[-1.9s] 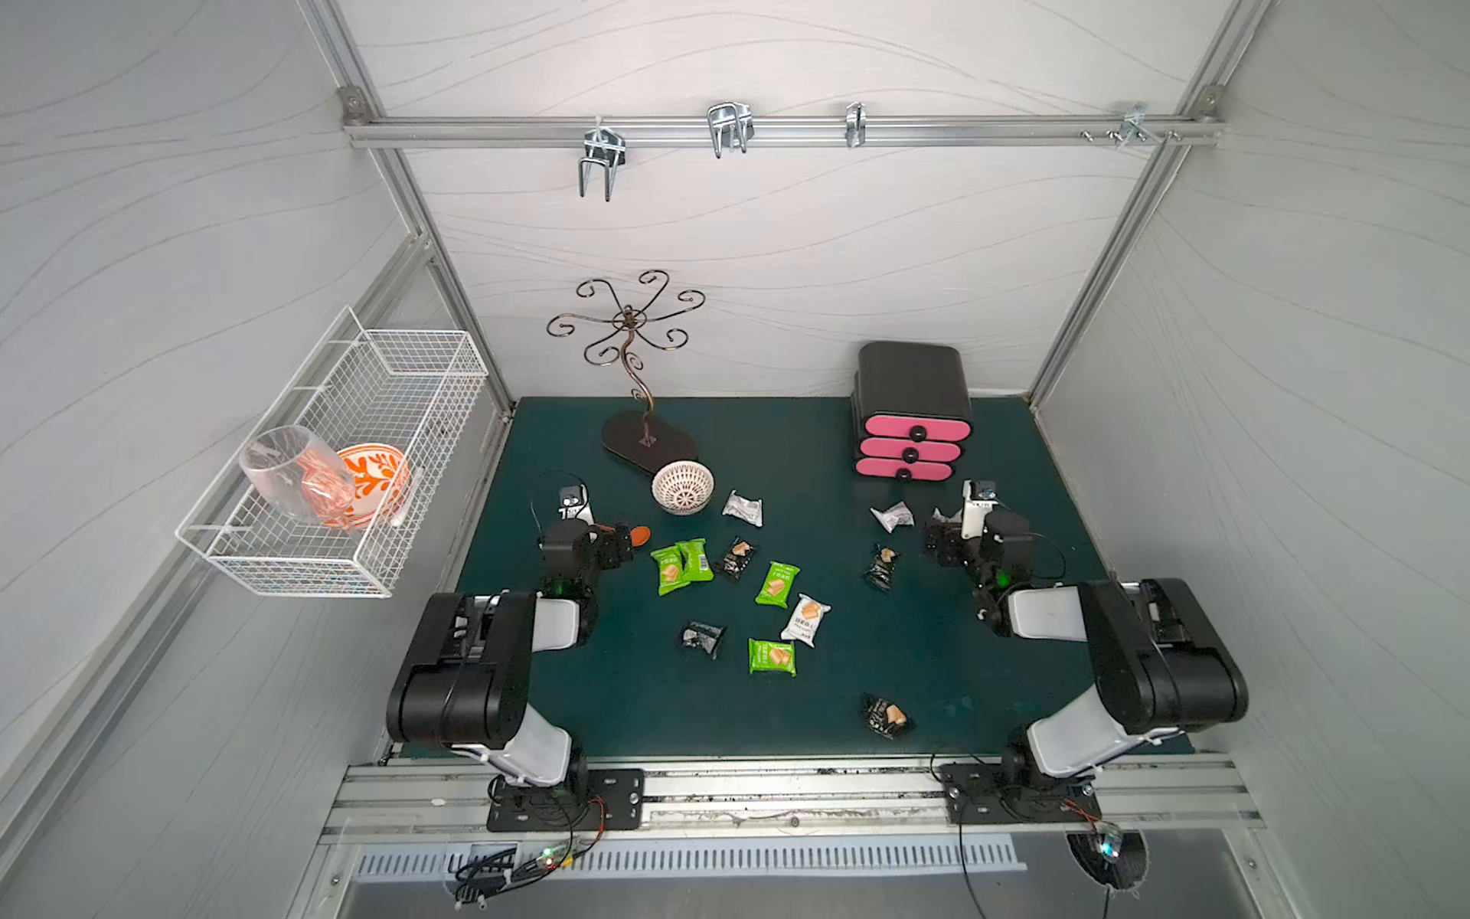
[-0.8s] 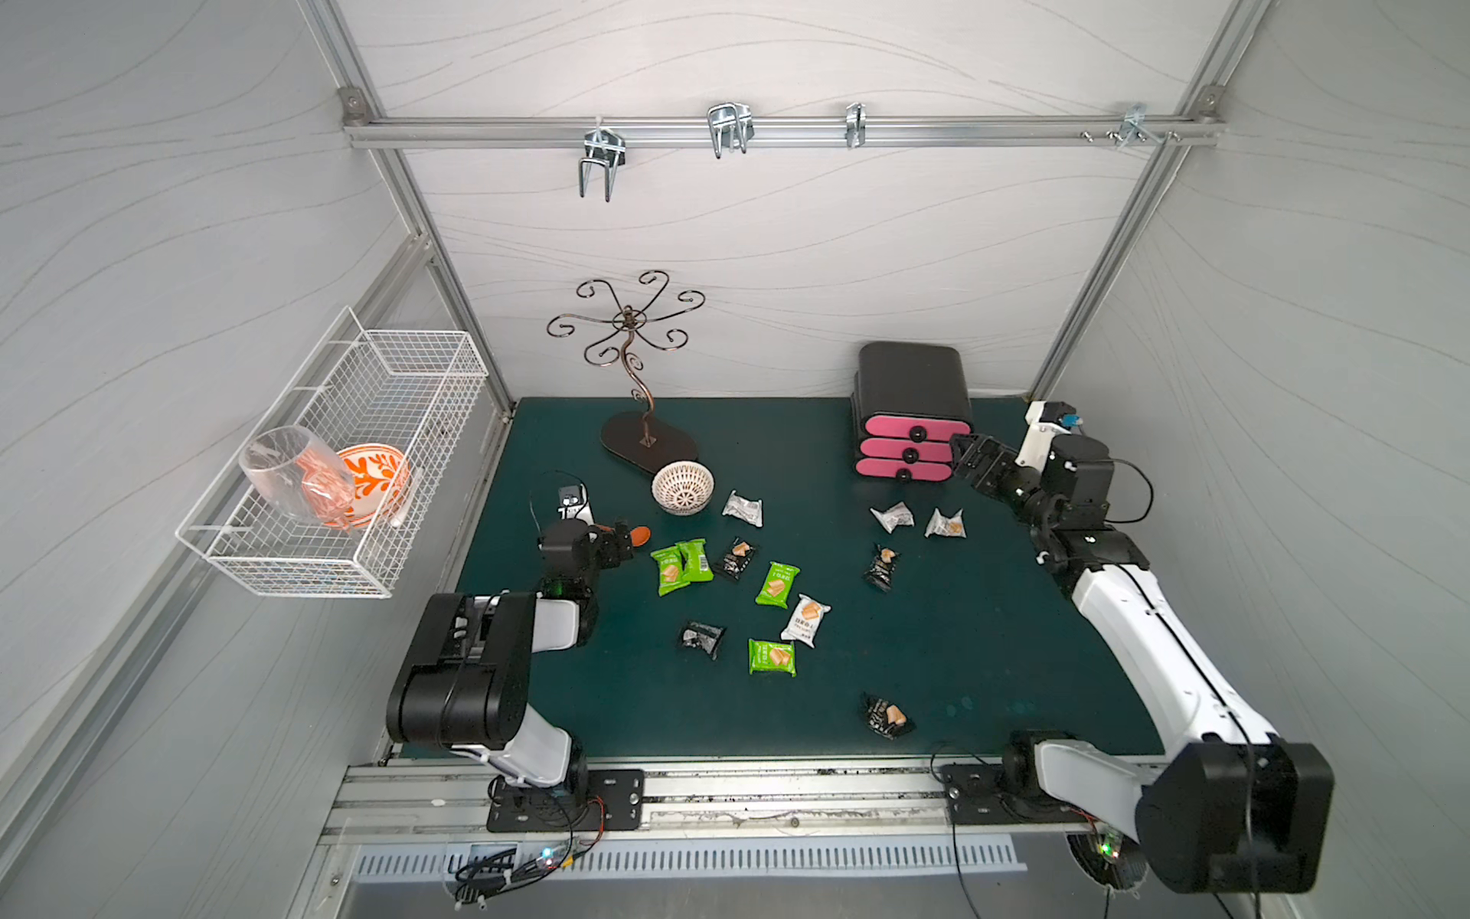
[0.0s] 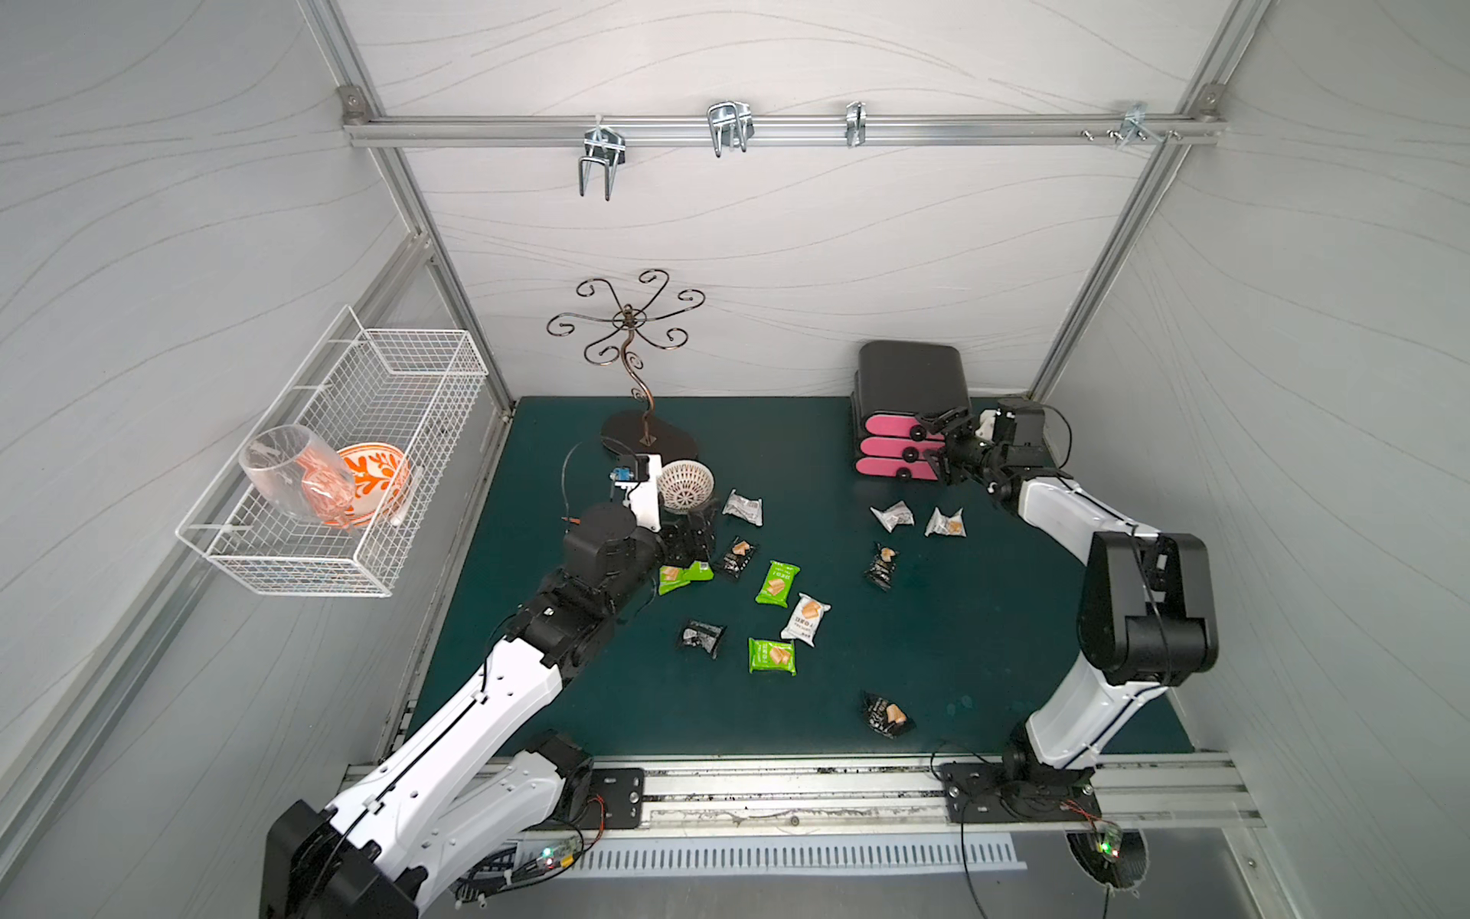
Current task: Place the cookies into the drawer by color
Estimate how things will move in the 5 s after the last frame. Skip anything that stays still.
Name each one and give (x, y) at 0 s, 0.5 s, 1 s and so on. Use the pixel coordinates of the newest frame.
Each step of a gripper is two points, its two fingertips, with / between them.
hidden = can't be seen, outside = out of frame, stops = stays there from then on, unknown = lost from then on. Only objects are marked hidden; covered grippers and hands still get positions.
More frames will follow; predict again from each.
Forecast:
black cookie packet: (882, 565) (882, 565) (882, 565) (882, 565) (882, 565) (882, 565) (882, 565) (882, 565) (884, 549) (896, 469) (891, 450)
left gripper: (714, 549)/(703, 517) (733, 551)/(730, 519) (738, 553)/(735, 521) (752, 554)/(753, 523) (764, 556)/(771, 525) (769, 558)/(778, 526) (772, 571)/(783, 539) stops
right gripper: (926, 453)/(921, 423) (916, 437)/(916, 425) (916, 459)/(919, 447) (915, 480)/(920, 468) (919, 492)/(922, 477) (914, 514)/(916, 488) (873, 573)/(878, 545) (868, 570)/(875, 553) (876, 559)/(880, 542) (893, 480)/(895, 462) (891, 457)/(893, 441)

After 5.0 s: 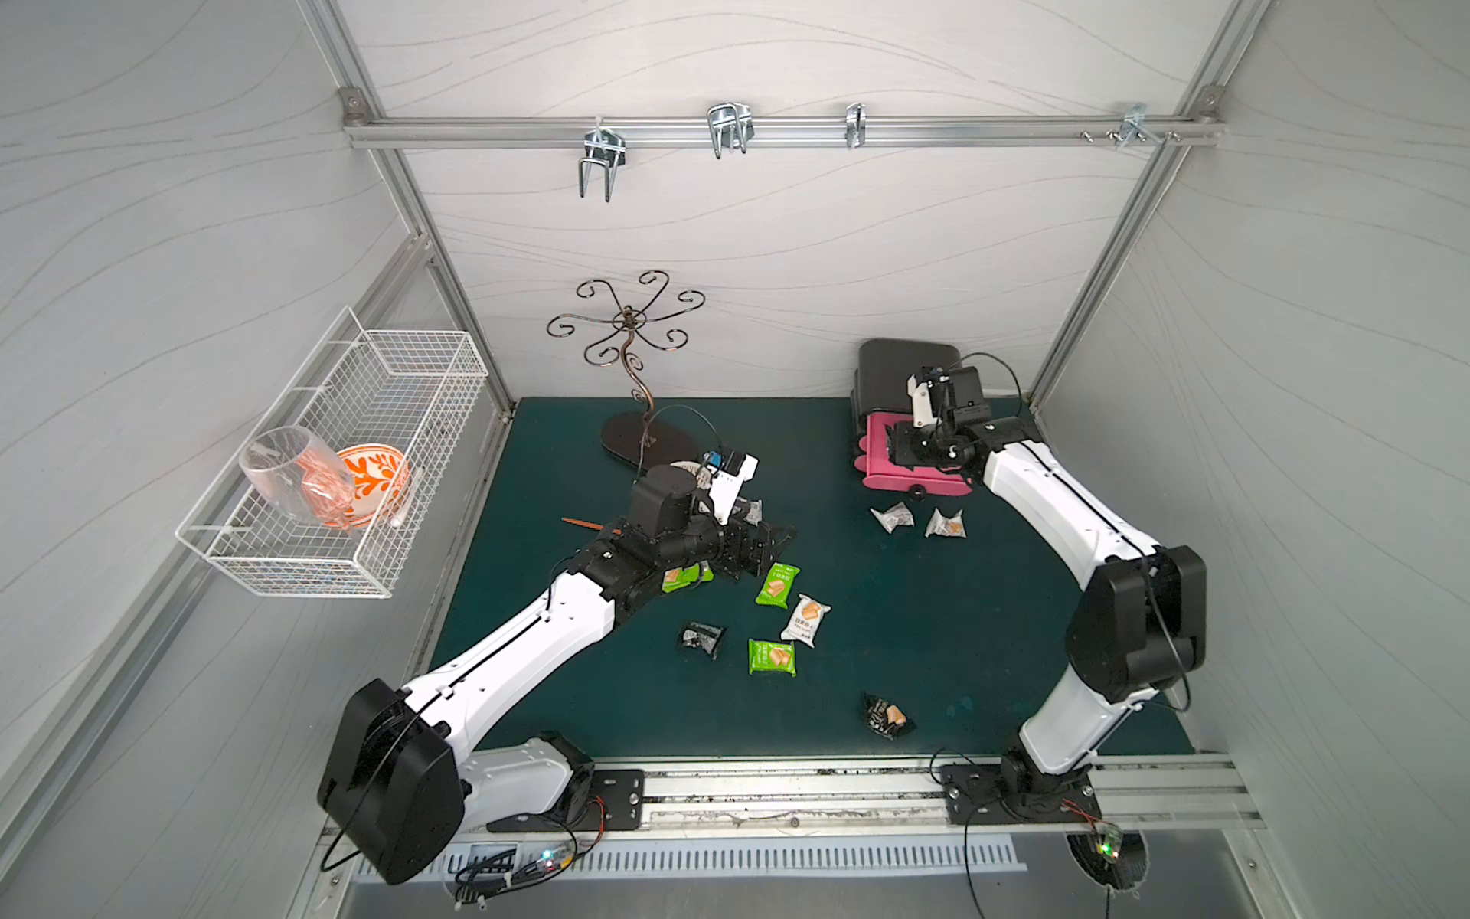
black cookie packet: (887, 717) (887, 717) (887, 717) (887, 717) (887, 717) (887, 717) (880, 649) (892, 535) (914, 467) stops
right gripper: (891, 457)/(893, 441) (893, 460)/(895, 433) (905, 508)/(907, 482) (899, 644)/(901, 616) (888, 719)/(887, 690) (883, 726)/(879, 704) (878, 657)/(876, 641) (889, 542)/(890, 526) (911, 467)/(913, 450) (918, 457)/(920, 431) (861, 498)/(864, 471)

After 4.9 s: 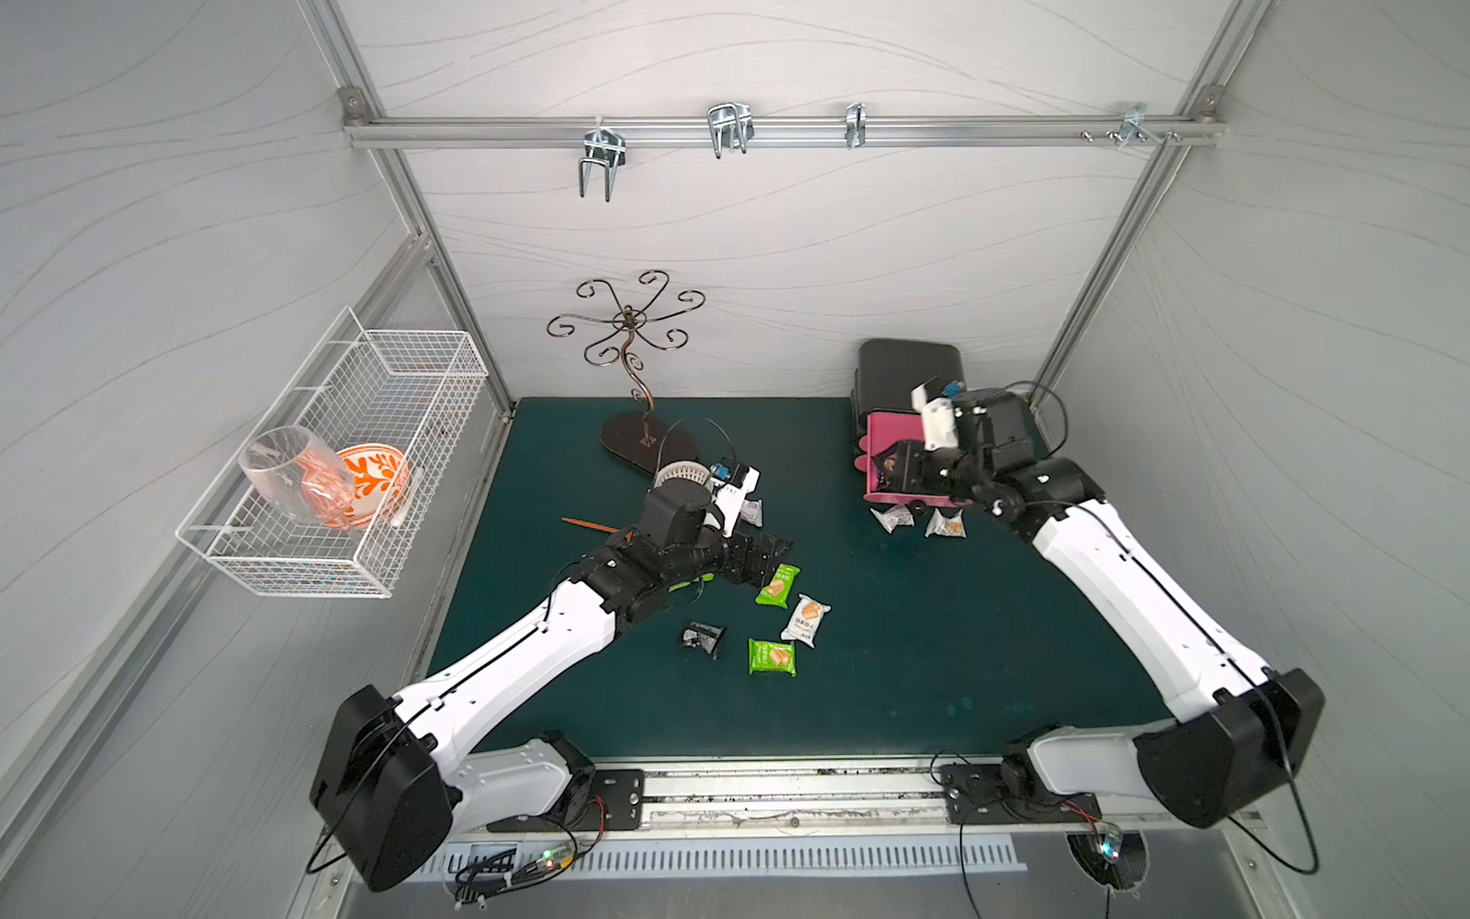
black cookie packet: (701, 639) (701, 639) (701, 639) (712, 637) (774, 580) (880, 486) (932, 471) (939, 475) hidden hidden hidden
left gripper: (774, 577)/(790, 545) (705, 607)/(717, 563) (663, 630)/(670, 581) (668, 640)/(676, 592) (701, 640)/(717, 592) (752, 614)/(776, 573) (774, 588)/(799, 551) (759, 578)/(779, 541) (741, 572)/(759, 544) (736, 572)/(753, 552) (739, 569)/(750, 553)
right gripper: (875, 485)/(880, 457) (773, 581)/(765, 559) (710, 639)/(697, 623) (719, 637)/(709, 625) (781, 583)/(776, 569) (887, 492)/(888, 476) (931, 476)/(934, 456) (939, 477)/(943, 449) (896, 521)/(900, 494) (858, 553)/(865, 529) (855, 555)/(864, 532)

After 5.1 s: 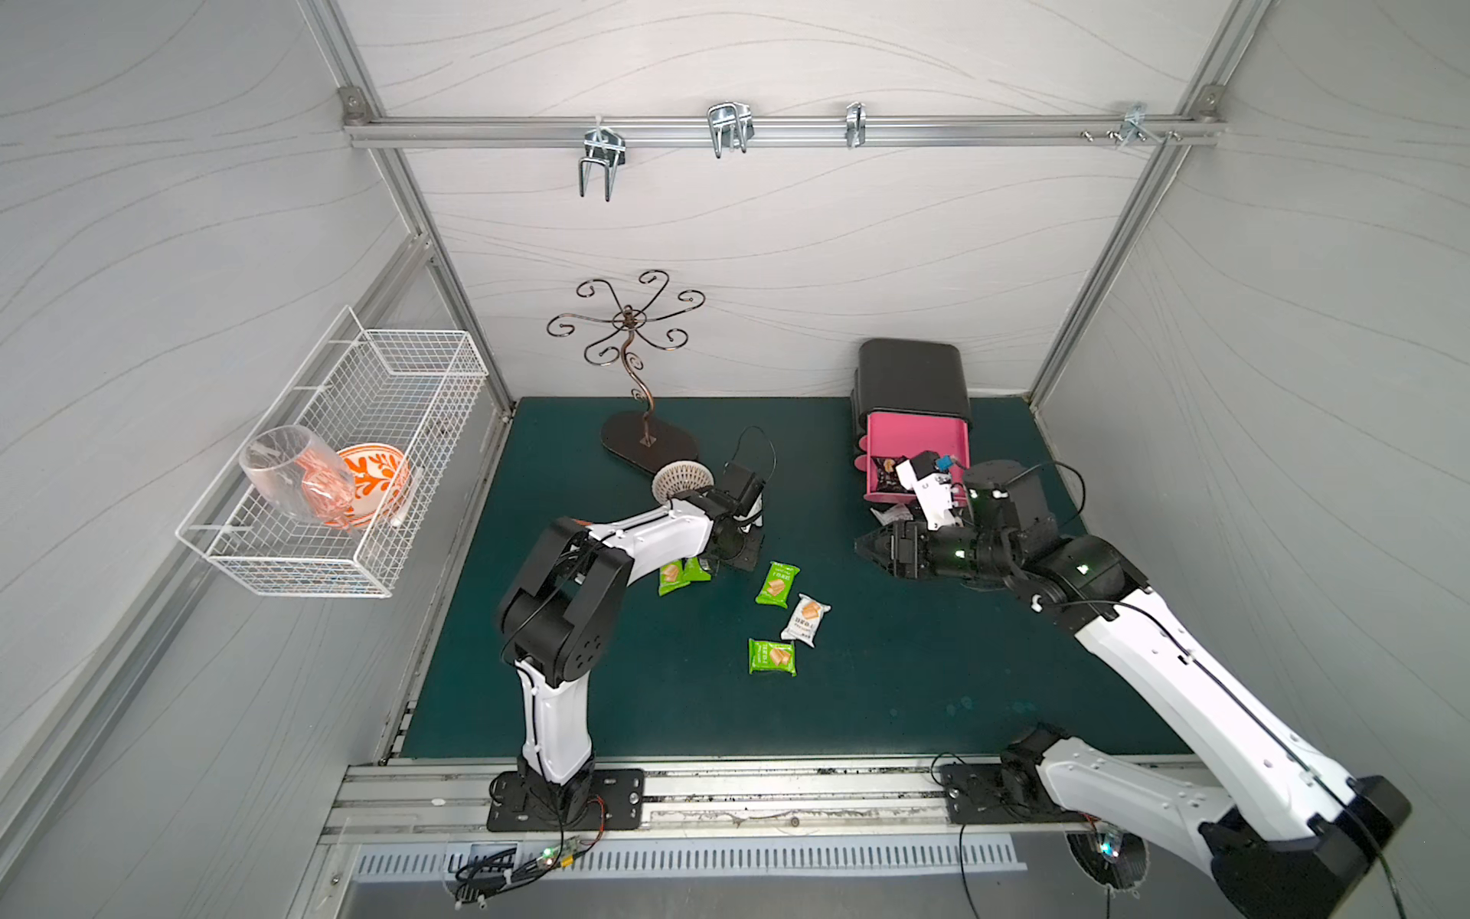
black cookie packet: (737, 556) (756, 542) (889, 437) (921, 414) (921, 433) (921, 456) (921, 469) (921, 469) (921, 469) (921, 469) (921, 443)
left gripper: (740, 567)/(751, 551) (756, 551)/(765, 535) (882, 455)/(887, 439) (914, 432)/(919, 416) (910, 441)/(916, 423) (902, 452)/(910, 427) (855, 489)/(866, 462) (824, 534)/(840, 506) (794, 579)/(814, 550) stops
right gripper: (857, 554)/(866, 531) (873, 549)/(882, 524) (958, 549)/(955, 512) (983, 561)/(978, 526) (979, 556)/(975, 523) (971, 537)/(968, 507) (946, 524)/(946, 501) (928, 524)/(929, 503) (909, 524)/(911, 505) (903, 520)/(905, 504) (908, 495)/(910, 477)

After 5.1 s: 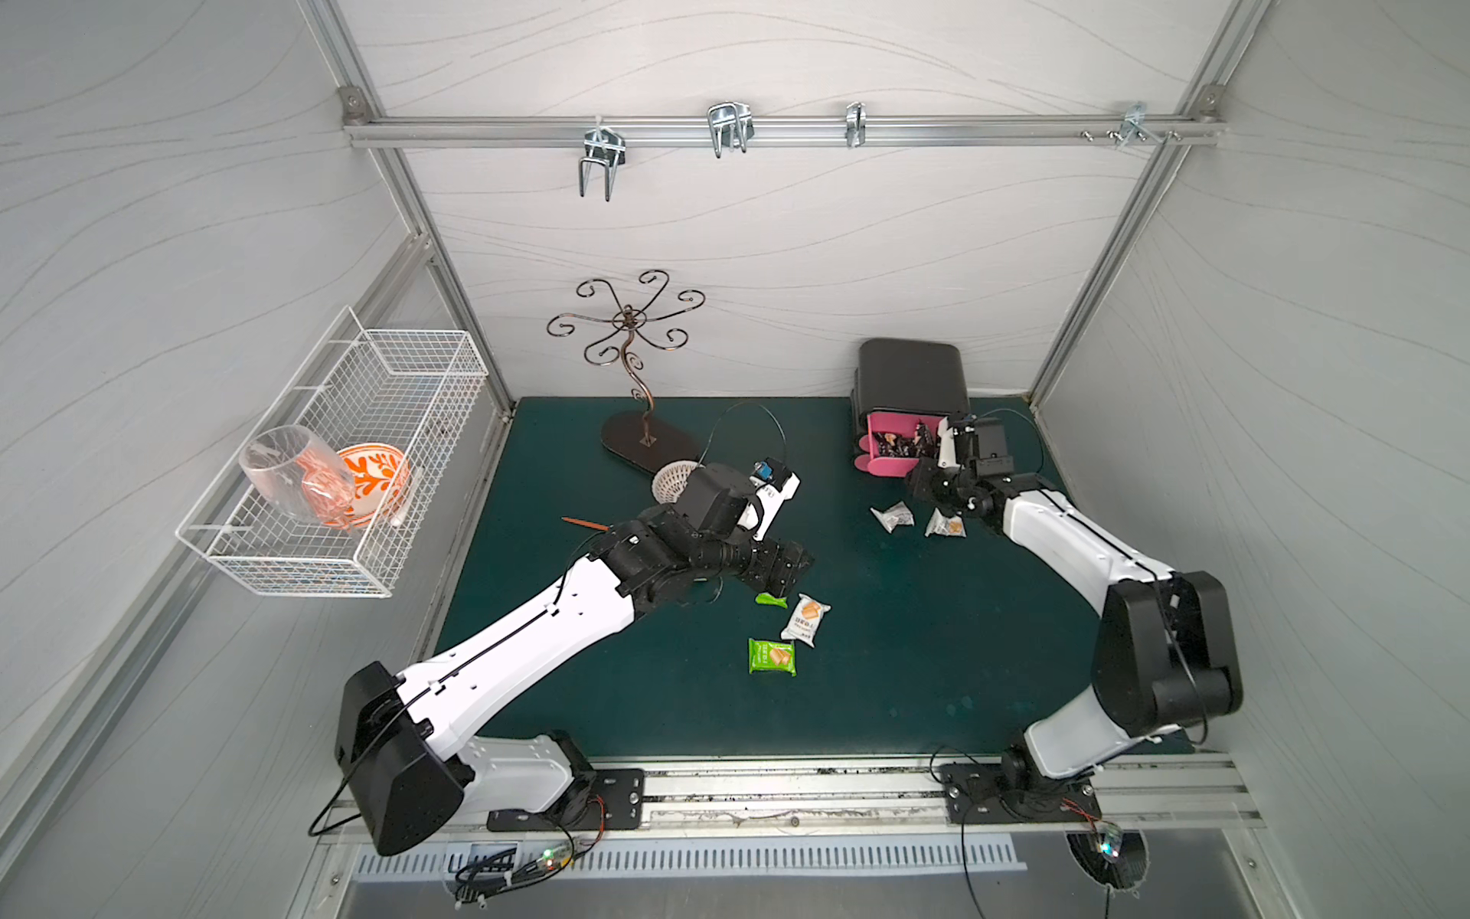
right gripper: (910, 489)/(912, 471) (930, 468)/(932, 447) (950, 446)/(953, 424) (937, 428)/(937, 408) (923, 432)/(926, 414) (914, 444)/(916, 426) (912, 495)/(915, 475) (908, 475)/(913, 459) (905, 457)/(909, 443) (903, 450)/(907, 434) (928, 459)/(930, 441)

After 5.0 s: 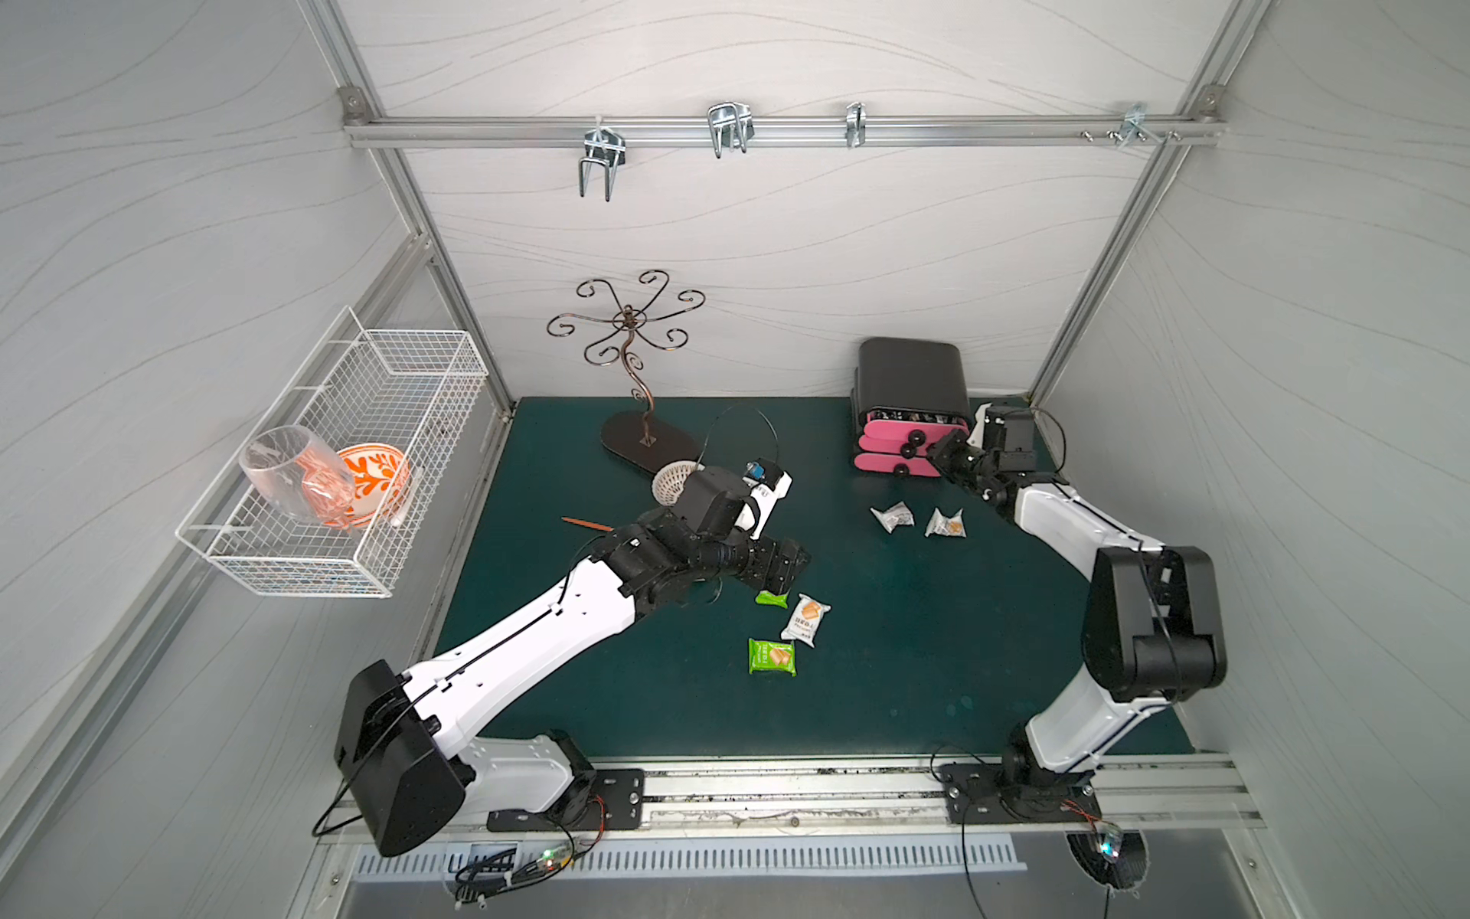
middle pink drawer: (907, 446) (907, 446) (907, 446) (907, 446) (907, 447) (907, 450) (906, 463) (904, 473) stops
left gripper: (788, 584)/(808, 554) (786, 588)/(806, 558) (786, 588)/(806, 558) (785, 588)/(806, 558) (780, 583)/(801, 553) (779, 581)/(799, 550) (779, 581)/(799, 549) (779, 580)/(799, 548) (773, 578)/(789, 544) (757, 584)/(771, 545) (742, 597)/(758, 554)
right gripper: (928, 459)/(930, 441) (919, 450)/(923, 432) (917, 454)/(921, 436) (926, 476)/(924, 454) (904, 465)/(909, 448) (903, 472)/(907, 460) (900, 500)/(904, 489) (899, 518)/(903, 502) (867, 563)/(869, 535) (793, 626)/(795, 598) (788, 641)/(786, 611)

